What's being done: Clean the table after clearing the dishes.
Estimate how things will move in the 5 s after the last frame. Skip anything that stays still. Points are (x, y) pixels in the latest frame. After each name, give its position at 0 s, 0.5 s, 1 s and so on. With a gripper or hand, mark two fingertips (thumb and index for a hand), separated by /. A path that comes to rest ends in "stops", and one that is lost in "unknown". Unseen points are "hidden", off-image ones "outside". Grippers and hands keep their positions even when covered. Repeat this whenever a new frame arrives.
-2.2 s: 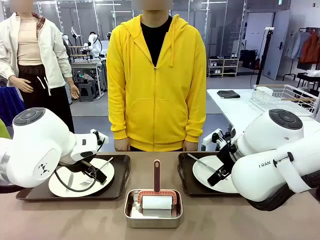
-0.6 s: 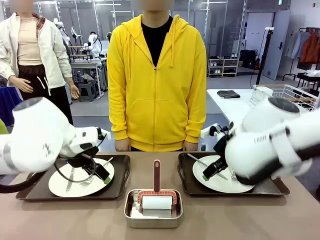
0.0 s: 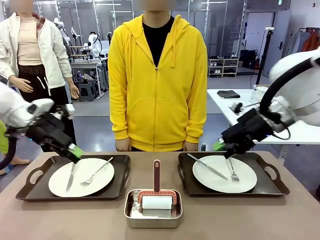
dark brown tray: (78, 178) (78, 178) (78, 178) (78, 178) (78, 178) (78, 178) (78, 168) (121, 140) (183, 118) (218, 111) (230, 108)
white plate: (82, 178) (82, 178) (82, 178) (82, 178) (82, 178) (82, 178) (82, 166) (123, 138) (184, 116) (217, 109) (227, 107)
silver knife: (71, 175) (71, 175) (71, 175) (71, 175) (71, 175) (71, 175) (72, 164) (112, 138) (176, 119) hidden (227, 109)
silver fork: (96, 173) (96, 173) (96, 173) (96, 173) (96, 173) (96, 173) (97, 162) (132, 134) (185, 114) (217, 107) (228, 105)
hand on the left: (130, 151)/(126, 155) (132, 150)/(128, 154) (134, 149)/(130, 154) (112, 152)/(107, 157) (74, 157)/(68, 164) (37, 163)/(30, 172) (37, 156)/(29, 165) (86, 133)/(78, 144) (167, 116)/(163, 128) (221, 114)/(218, 121) (240, 115)/(237, 119)
hand on the right: (185, 151)/(189, 155) (186, 151)/(190, 156) (188, 151)/(192, 156) (174, 153)/(179, 160) (148, 156)/(155, 167) (123, 160)/(131, 173) (127, 145)/(130, 162) (153, 120)/(158, 132) (191, 99)/(195, 108) (210, 91)/(209, 99) outside
robot's left gripper: (81, 157)/(79, 162) (17, 145)/(22, 160) outside outside outside outside outside outside outside (27, 84)/(29, 92) (96, 109)/(103, 104)
robot's right gripper: (225, 157)/(215, 149) (274, 156)/(271, 136) outside outside stops

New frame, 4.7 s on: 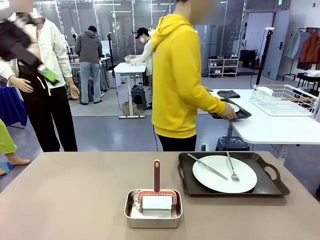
lint roller: (157, 193) (157, 193) (157, 193) (157, 193) (157, 193) (157, 193) (157, 193) (157, 193) (158, 190) (159, 188) (143, 169)
dark brown tray: (226, 109) (233, 108) (235, 107) (237, 107) (240, 106) stops
white plate: (224, 107) (230, 107) (233, 106) (236, 106) (239, 105) stops
silver knife: hidden (227, 109) (231, 108) (235, 107) (239, 105) (242, 97) (249, 69) (242, 70) (244, 74) (245, 78) (257, 80)
silver fork: (225, 106) (230, 105) (232, 104) (235, 104) stops
dark gray cloth: (229, 94) (229, 94) (229, 94) (229, 94) (228, 93) (227, 85) (244, 74) (243, 77) (239, 75) (235, 74) (229, 78)
hand on the left: (235, 115)/(232, 119) (243, 115)/(240, 119) (242, 111)/(239, 114) (241, 107)/(239, 110) (241, 103)/(238, 106) (243, 97)/(240, 101) (248, 72)/(246, 76) (246, 74)/(245, 76) (245, 76)/(244, 80) (244, 79)/(243, 83) (260, 75)/(259, 79)
hand on the right: (213, 91)/(210, 97) outside outside outside outside outside (234, 67)/(238, 71) (234, 70)/(239, 74) (232, 69)/(237, 73) (229, 68)/(234, 72) outside
robot's left gripper: (60, 81)/(63, 84) (113, 129)/(121, 121) (130, 148)/(138, 139) (129, 146)/(138, 136) (149, 164)/(155, 153) (151, 162)/(156, 153) (154, 171)/(157, 163) (156, 180)/(157, 176) (156, 183)/(157, 180) (157, 180)/(157, 179) (146, 155)/(144, 154)

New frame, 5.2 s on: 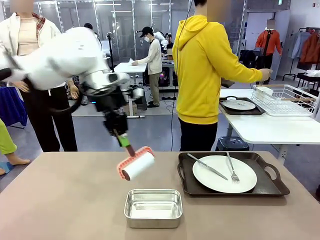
lint roller: (133, 157) (110, 166) (111, 168) (114, 172) (105, 173) (77, 174) (49, 174) (32, 172) (20, 167) (17, 166) (24, 161)
silver knife: (266, 80) (266, 90) stops
silver fork: (237, 104) (237, 104) (237, 104) (238, 100) (242, 84) (242, 80) (242, 76) (244, 78) (247, 82) (255, 83) (260, 86)
dark gray cloth: (226, 82) (222, 82) (219, 89) (224, 91) (238, 87) (240, 84) (242, 82) (236, 81) (227, 80) (223, 82) (220, 86)
hand on the left: (271, 71)/(270, 76) (270, 86)/(267, 91) (241, 101)/(236, 103) (240, 99)/(234, 102) (244, 83)/(242, 87) (242, 80)/(241, 85) (241, 78)/(240, 82) (246, 77)/(245, 81) (255, 76)/(253, 81) (261, 79)/(258, 83) (260, 88)/(257, 93)
robot's left gripper: (127, 146)/(125, 147) (105, 159)/(102, 160) (105, 160)/(101, 161) (110, 164)/(107, 166) (104, 165)/(101, 167) (80, 166)/(77, 168) (44, 167)/(40, 169) (19, 166)/(15, 167) (9, 153)/(4, 154) (12, 160)/(8, 161) (12, 158)/(8, 159)

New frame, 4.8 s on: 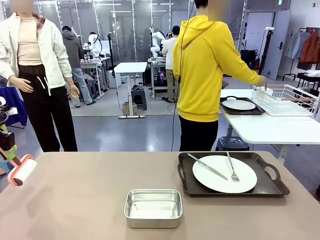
lint roller: (18, 166) (33, 152) (86, 131) (110, 153) (134, 174) (149, 189) (149, 194) (149, 200) (150, 203) stops
white plate: (239, 105) (239, 105) (239, 104) (239, 100) (239, 95) (246, 90) (261, 85) (277, 79) (288, 78) (294, 84) (299, 90)
silver fork: (260, 83) (260, 90) stops
dark gray cloth: (221, 83) (220, 89) (219, 94) (229, 89) (238, 85) (242, 84) (238, 87) (235, 90) (233, 91) hidden hidden
hand on the left: (264, 80)/(262, 86) (254, 100)/(250, 104) (247, 106)/(245, 111) (245, 99)/(242, 104) (242, 92)/(240, 98) (248, 86)/(245, 92) (266, 80)/(262, 86) (284, 74)/(280, 80) (296, 72)/(292, 79) (300, 78)/(296, 85) (303, 83)/(301, 90)
robot's left gripper: (12, 158)/(8, 159) (31, 142)/(27, 141) (84, 124)/(82, 121) (128, 148)/(129, 144) (142, 170)/(143, 167) (147, 181)/(148, 178) (147, 183)/(148, 179) (144, 177)/(147, 165) (143, 172)/(146, 158) stops

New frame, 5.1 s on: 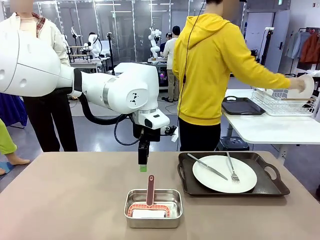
hand on the left: (304, 84)/(302, 91) (258, 105)/(254, 111) (211, 127)/(206, 131) (217, 121)/(211, 125) (217, 123)/(211, 127) (214, 122)/(210, 126) (204, 126)/(198, 130) (189, 131)/(184, 135) (160, 135)/(157, 139) (146, 138)/(144, 143) (155, 142)/(155, 148)
hand on the right: outside outside (222, 91)/(229, 92) (217, 91)/(220, 94) outside outside outside (203, 119)/(203, 122) (198, 129)/(199, 134) (202, 137)/(203, 143) (231, 145)/(235, 152)
robot's left gripper: (144, 171)/(147, 157) (135, 161)/(136, 152) (69, 135)/(70, 142) outside outside stops

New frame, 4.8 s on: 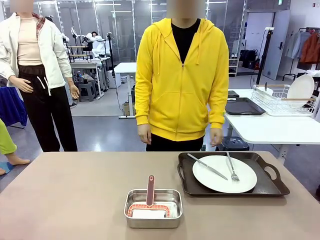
dark brown tray: (230, 174) (230, 174) (217, 171) (207, 158) (208, 128) (218, 101) (229, 100) (239, 104) (241, 105) stops
white plate: (225, 174) (225, 174) (213, 170) (206, 156) (210, 127) (218, 98) (227, 98) (236, 102) (240, 104) (241, 104) hidden
silver knife: (208, 167) (208, 167) (202, 166) (196, 154) (201, 127) (211, 100) hidden hidden hidden hidden hidden
silver fork: (233, 168) (233, 168) (220, 163) (209, 150) (209, 123) (215, 97) hidden hidden hidden hidden hidden
hand on the left: (150, 139)/(149, 144) (162, 146)/(163, 153) (172, 156)/(168, 172) (180, 149)/(175, 168) (196, 122)/(195, 138) (219, 97)/(222, 108) (237, 101)/(236, 108) (251, 105)/(248, 111) (252, 107)/(251, 112) (252, 109)/(249, 115) outside
hand on the right: (212, 140)/(213, 146) (261, 151)/(269, 162) (244, 151)/(251, 154) (225, 140)/(231, 140) (213, 113)/(218, 114) (206, 89)/(210, 92) outside outside outside outside outside
robot's right gripper: outside outside outside outside (310, 141)/(306, 121) (244, 128)/(235, 116) (186, 141)/(176, 139) (167, 156)/(159, 159) (169, 153)/(161, 156) (164, 156)/(158, 159) (158, 168)/(155, 171)

